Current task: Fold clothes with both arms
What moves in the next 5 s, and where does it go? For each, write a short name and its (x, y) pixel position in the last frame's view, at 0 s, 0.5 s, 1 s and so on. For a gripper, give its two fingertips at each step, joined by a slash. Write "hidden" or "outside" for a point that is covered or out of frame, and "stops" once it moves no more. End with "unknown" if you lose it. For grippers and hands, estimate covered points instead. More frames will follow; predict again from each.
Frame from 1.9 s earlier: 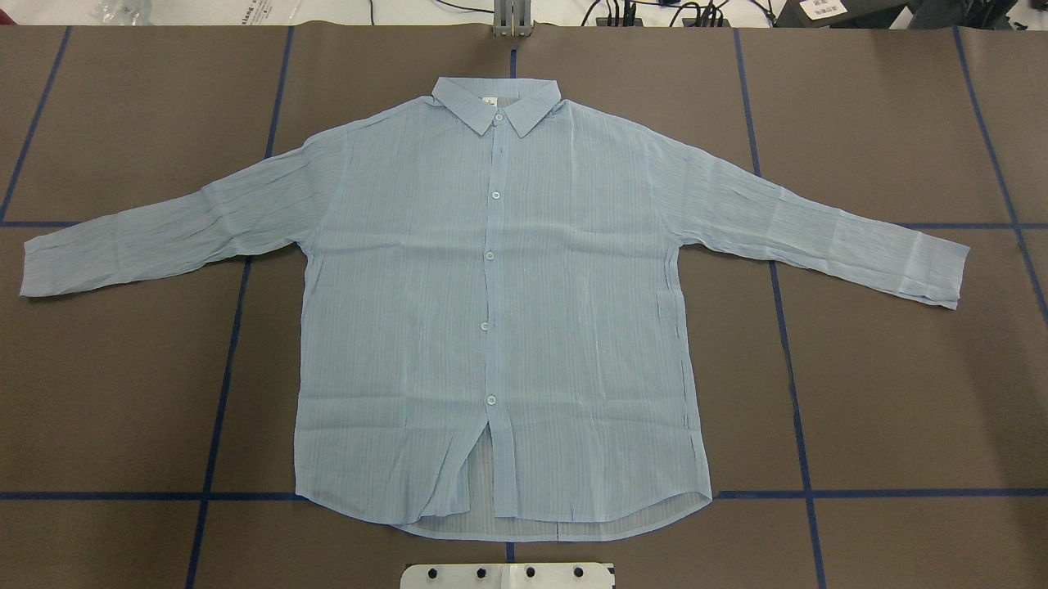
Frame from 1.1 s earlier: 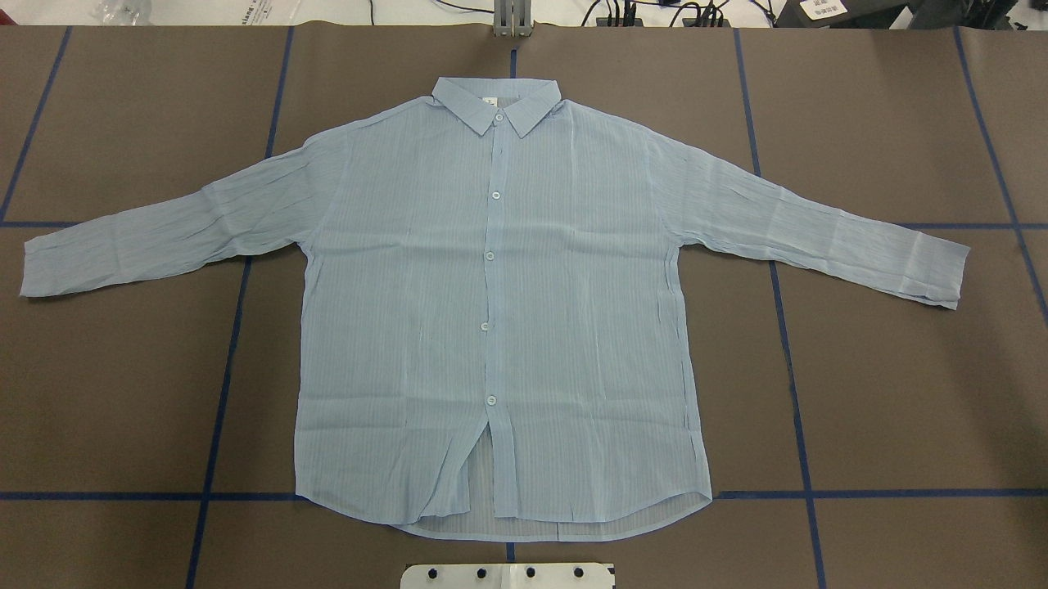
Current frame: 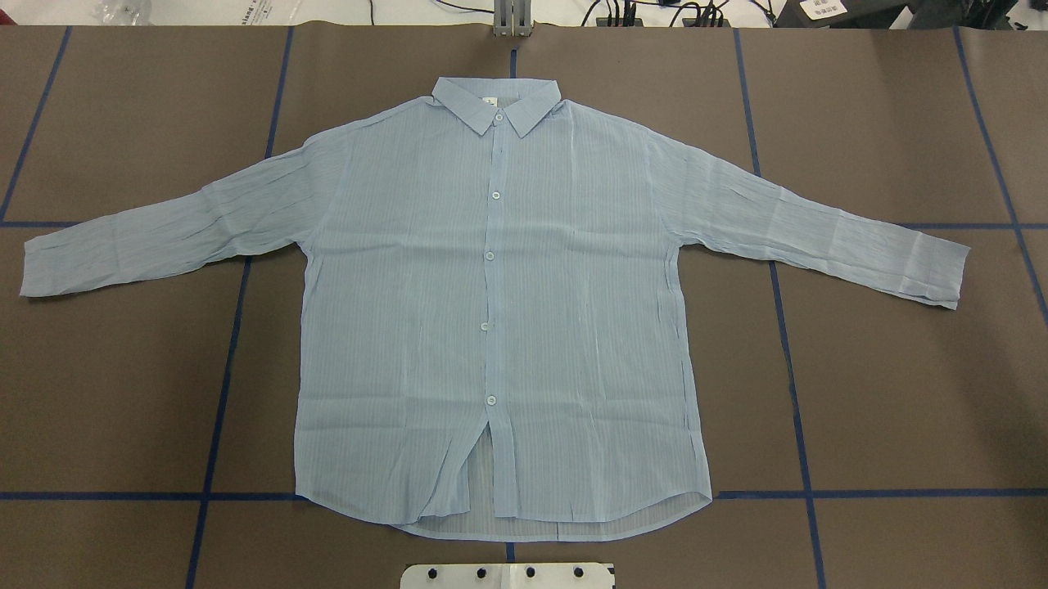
light blue button-up shirt: (496, 299) (496, 299) (496, 299) (496, 299) (496, 299) (496, 299) (495, 299) (491, 298) (482, 299) (473, 299) (467, 302)
robot's right gripper: outside (1004, 214)/outside (961, 234)/(1003, 228) (950, 250)/(983, 244) (950, 255)/(978, 251) (956, 253)/(965, 251) (949, 235)/(949, 235) (910, 175)/(910, 175) (764, 130)/(764, 130) (616, 120)/(616, 120) (515, 112)/(515, 112)

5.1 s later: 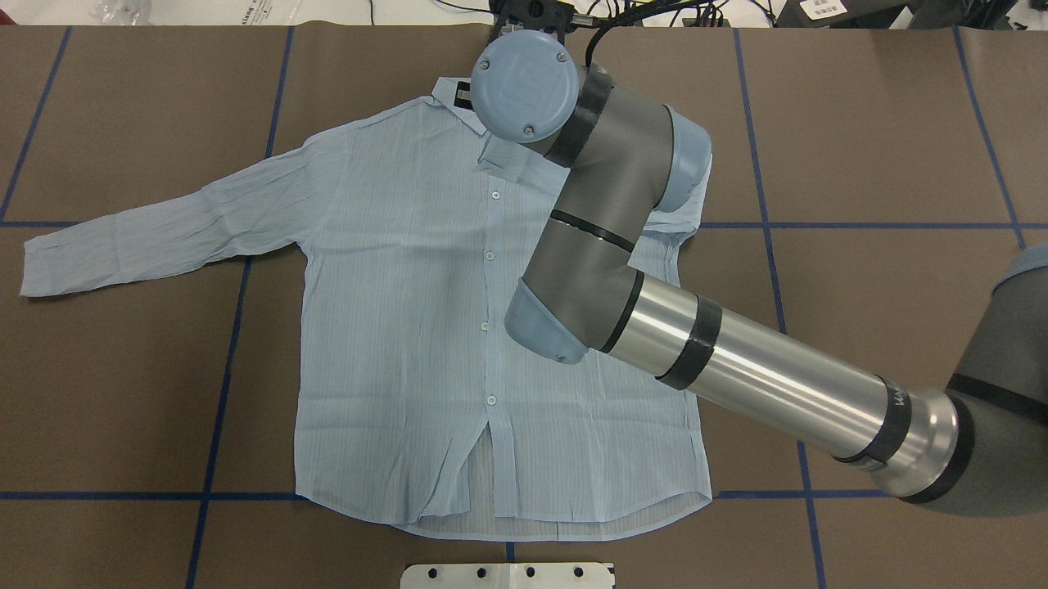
robot's left gripper: outside outside outside outside outside outside outside outside/(28, 236) (18, 269)/(52, 275) (15, 287)/(49, 294) (19, 289)/(49, 295)
robot's right gripper: (503, 114)/(503, 114) (428, 143)/(428, 143) (407, 170)/(408, 170) (365, 149)/(410, 157) (392, 127)/(458, 139) (504, 75)/(569, 81) (679, 52)/(746, 48) (845, 75)/(910, 64) (874, 84)/(939, 73) stops

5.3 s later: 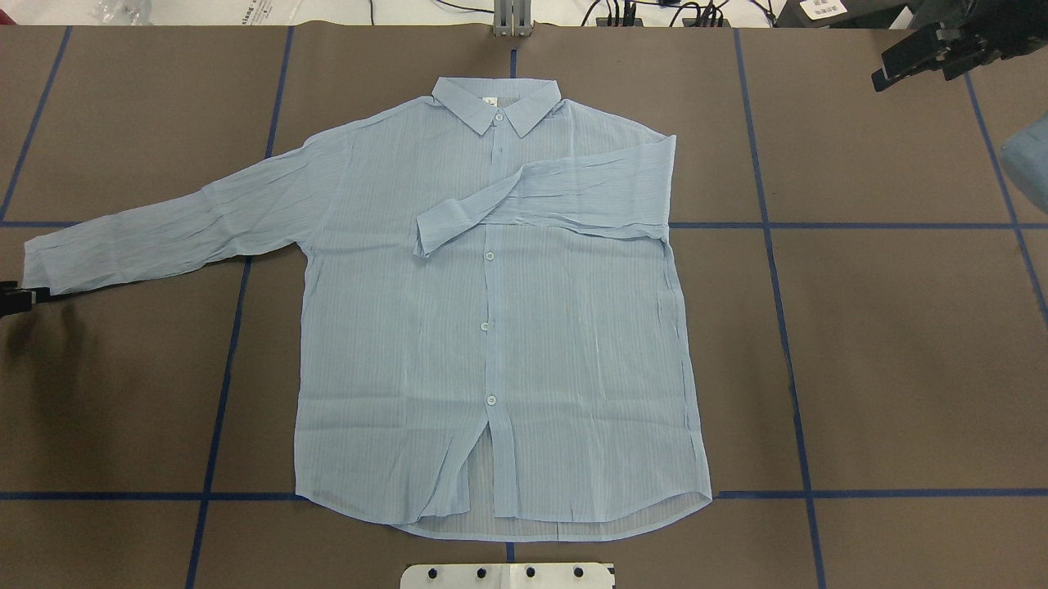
light blue button-up shirt: (463, 306) (463, 306) (463, 306) (464, 306) (466, 306) (472, 306) (482, 307) (492, 310) (498, 315) stops
robot's left gripper: (20, 290)/(50, 296) (23, 292)/(53, 298) (27, 293)/(49, 298) (40, 296)/(40, 296) (63, 277)/(63, 277) (152, 207)/(152, 207) (286, 139)/(286, 139) (451, 144)/(451, 144) (521, 177)/(521, 177) (557, 226)/(558, 226) (556, 239)/(594, 245)

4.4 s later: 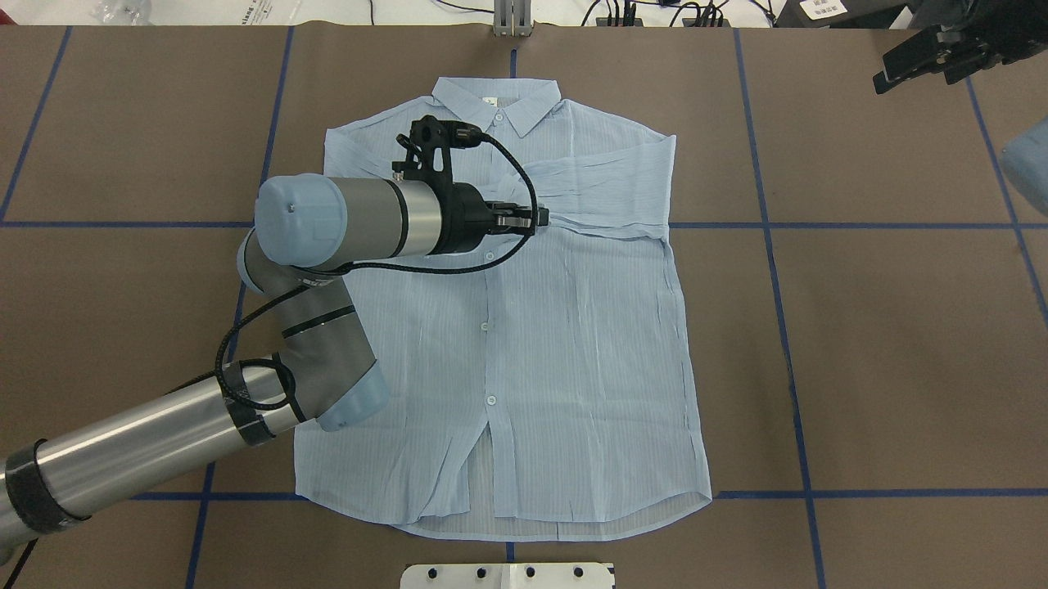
robot's left gripper: (550, 218)/(551, 218) (562, 238)/(588, 242) (527, 242)/(580, 251) (446, 251)/(502, 266) (315, 293)/(371, 312) (249, 388)/(309, 395) (270, 464)/(322, 464) (301, 480)/(327, 480) (309, 480)/(324, 480) (316, 478)/(316, 478) (326, 478)/(326, 478)
robot's right gripper: (877, 87)/(943, 77) (877, 87)/(943, 78) (846, 97)/(913, 94) (730, 183)/(799, 188) (679, 319)/(748, 330) (662, 376)/(731, 388) (661, 379)/(730, 391) (661, 379)/(730, 392) (661, 380)/(730, 392) (663, 384)/(732, 396) (692, 406)/(759, 415)

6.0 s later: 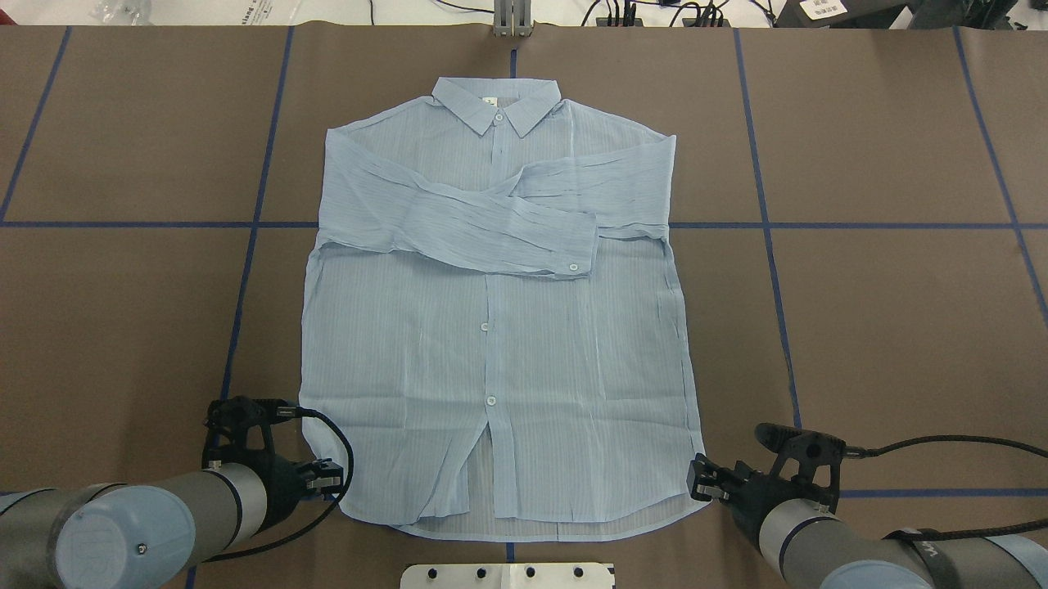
light blue button-up shirt: (499, 316) (499, 316) (499, 316) (499, 316) (499, 316) (499, 316) (500, 321) (501, 347) (493, 364) (495, 303) (495, 285)
robot's left gripper: (330, 465)/(330, 465) (331, 463)/(332, 463) (332, 462)/(333, 462) (333, 462)/(333, 462) (332, 461)/(333, 461) (334, 460)/(335, 460) (330, 461)/(331, 461) (272, 505)/(272, 505) (278, 449)/(278, 449) (299, 275)/(299, 275) (327, 195)/(328, 195)
robot's right gripper: (698, 460)/(735, 466) (693, 470)/(726, 475) (692, 479)/(717, 482) (695, 483)/(713, 485) (696, 488)/(711, 490) (703, 490)/(704, 490) (702, 484)/(702, 484) (740, 495)/(740, 495) (725, 439)/(725, 439) (700, 307)/(701, 307) (653, 213)/(653, 213)

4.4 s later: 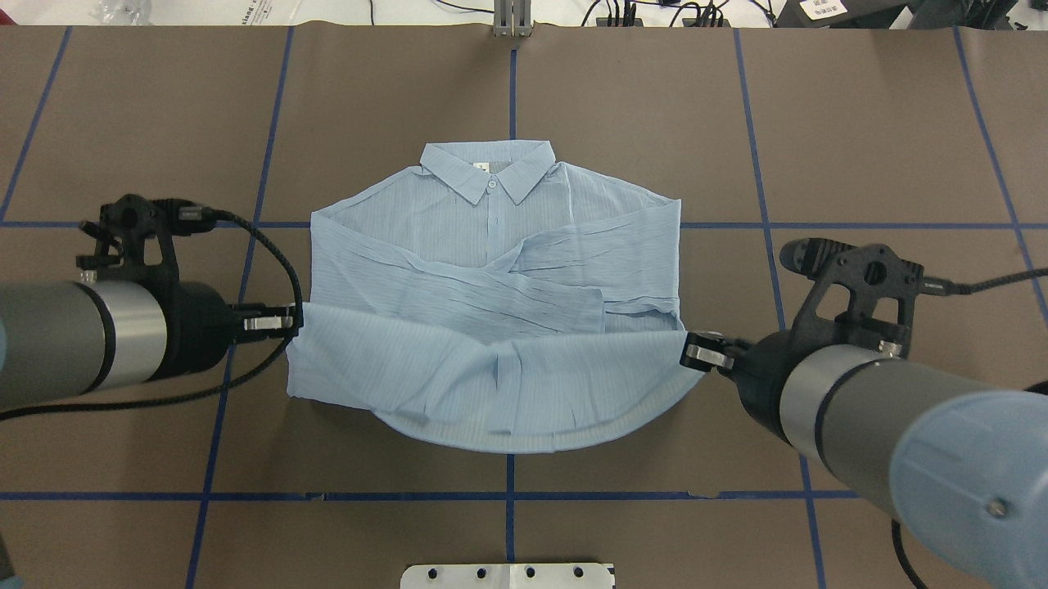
light blue button-up shirt: (495, 308) (495, 290) (495, 272) stops
robot's left gripper: (299, 315)/(299, 315) (319, 203)/(320, 203) (328, 184)/(328, 184) (322, 167)/(323, 167) (335, 169)/(335, 170) (338, 173)/(338, 173) (336, 172)/(339, 173) (289, 186)/(330, 199) (251, 265)/(303, 276) (287, 316)/(333, 321) (307, 345)/(347, 349)
robot's right gripper: (712, 341)/(713, 341) (655, 229)/(655, 229) (676, 195)/(677, 195) (687, 188)/(687, 188) (673, 176)/(673, 176) (672, 177)/(672, 177) (673, 176)/(680, 177) (664, 166)/(713, 172) (661, 166)/(721, 173) stops

